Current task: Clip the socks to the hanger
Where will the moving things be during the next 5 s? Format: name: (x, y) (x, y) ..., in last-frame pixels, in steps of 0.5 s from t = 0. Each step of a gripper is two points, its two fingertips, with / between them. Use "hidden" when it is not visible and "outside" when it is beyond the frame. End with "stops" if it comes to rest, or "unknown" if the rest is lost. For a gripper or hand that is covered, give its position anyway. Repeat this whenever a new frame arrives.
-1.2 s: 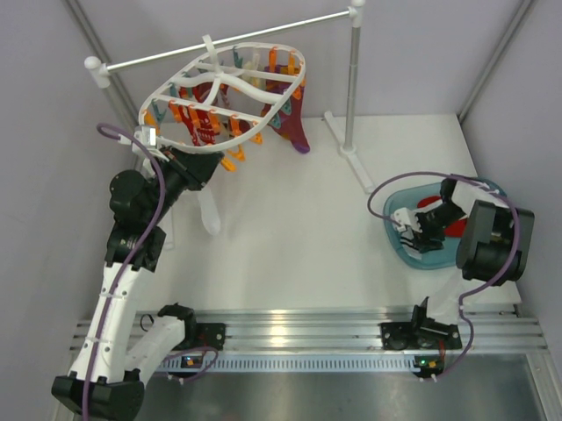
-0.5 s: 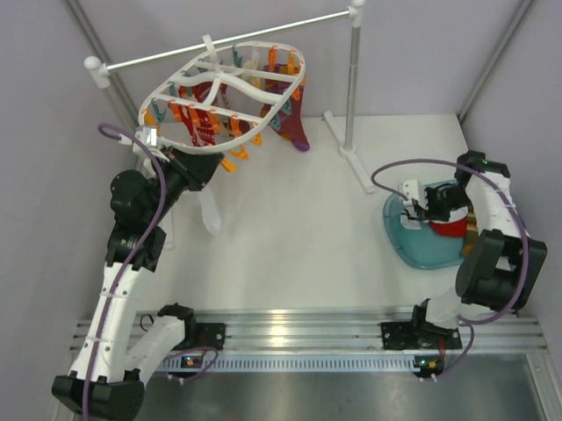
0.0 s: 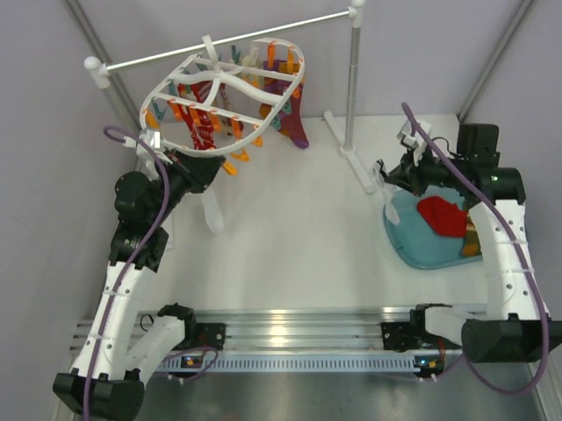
white sock with black stripes: (386, 193) (304, 200) (268, 206) (256, 203) (251, 205) (251, 205) (246, 205) (246, 202) (245, 202) (245, 200) (239, 198)
robot's left gripper: (220, 157)/(221, 157) (220, 156)/(221, 156) (221, 156)/(222, 155) (223, 155)/(224, 155) (223, 156)/(224, 156) (223, 156)/(224, 156) (223, 156)/(224, 156) (221, 157)/(222, 157) (221, 157)/(223, 157) (211, 164)/(226, 161) (194, 173)/(212, 172)
robot's right gripper: (385, 177)/(386, 177) (308, 181)/(308, 181) (263, 188)/(264, 188) (249, 184)/(250, 184) (244, 187)/(245, 188) (243, 188)/(244, 188) (239, 190)/(240, 190) (242, 184)/(243, 184) (239, 186)/(240, 186) (239, 185)/(240, 185) (237, 182)/(239, 181)

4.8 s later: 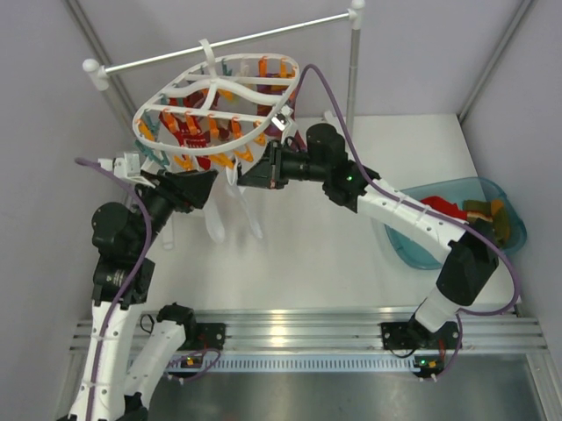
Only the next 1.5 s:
white sock with black stripes: (243, 197) (231, 198) (230, 204) (226, 198)
robot's left gripper: (197, 170)/(215, 169) (193, 176)/(212, 175) (185, 170)/(214, 172) (180, 197)/(213, 205)
robot's right gripper: (238, 182)/(238, 181) (243, 187)/(249, 185) (300, 191)/(319, 179) (374, 201)/(406, 181)

